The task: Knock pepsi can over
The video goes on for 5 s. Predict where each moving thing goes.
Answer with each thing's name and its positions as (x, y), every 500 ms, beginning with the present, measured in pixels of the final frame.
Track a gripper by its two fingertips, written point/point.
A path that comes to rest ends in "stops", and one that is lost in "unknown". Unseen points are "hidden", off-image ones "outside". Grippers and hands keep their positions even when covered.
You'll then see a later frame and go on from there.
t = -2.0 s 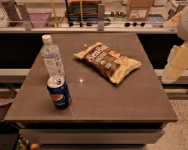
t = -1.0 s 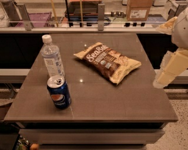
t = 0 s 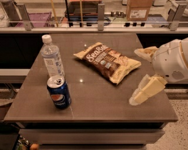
robot gripper with yellow fingers: (131, 103)/(135, 51) (122, 103)/(126, 53) (112, 104)/(116, 53) (105, 105)/(108, 54) (104, 105)/(106, 54) (99, 106)/(102, 57) (92, 107)/(98, 59) (82, 106)/(89, 59) (73, 109)/(82, 62) (65, 114)/(74, 65) (57, 119)/(66, 69)

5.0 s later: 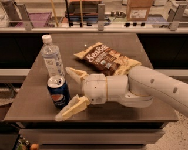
blue Pepsi can: (59, 92) (59, 93) (57, 95) (59, 93) (67, 89) (76, 84) (83, 81) (88, 83) (90, 87) (84, 87) (80, 89)
robot gripper with yellow fingers: (57, 119)/(66, 69) (53, 115)/(61, 72) (49, 104)/(56, 80) (51, 101)/(58, 79) (59, 96)/(66, 75) (68, 91)/(74, 70) (75, 87)/(81, 67) (79, 89)/(85, 69) (80, 93)/(86, 72) (74, 94)/(80, 73) (70, 96)/(76, 77)

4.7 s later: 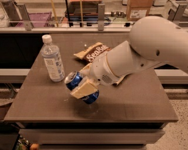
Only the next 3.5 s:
blue Pepsi can: (82, 88) (79, 90) (75, 92) (76, 93) (80, 93) stops
robot gripper with yellow fingers: (72, 94)/(78, 74) (69, 97)/(75, 78) (66, 101)/(72, 82) (68, 104)/(73, 85) (72, 104)/(77, 85) (74, 103)/(78, 84) stops

